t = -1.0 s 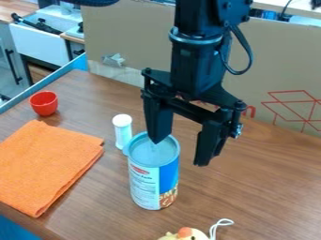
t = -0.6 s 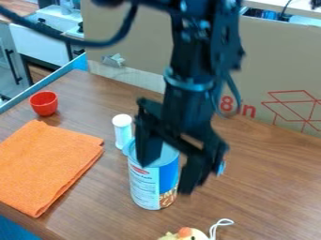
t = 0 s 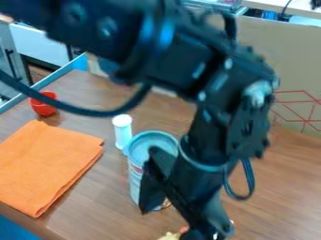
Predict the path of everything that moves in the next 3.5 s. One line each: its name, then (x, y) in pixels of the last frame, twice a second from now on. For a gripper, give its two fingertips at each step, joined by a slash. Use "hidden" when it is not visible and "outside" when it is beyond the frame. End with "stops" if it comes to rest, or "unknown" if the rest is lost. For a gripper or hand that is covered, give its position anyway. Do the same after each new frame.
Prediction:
yellow plush chick toy: (187, 238) (187, 238) hidden hidden (310, 197) (298, 188) stops
black robot gripper: (144, 213)/(182, 238) (143, 233)/(183, 238) outside outside (297, 201)/(311, 216) (282, 193)/(297, 206) (275, 189)/(298, 209) (256, 186)/(287, 212)

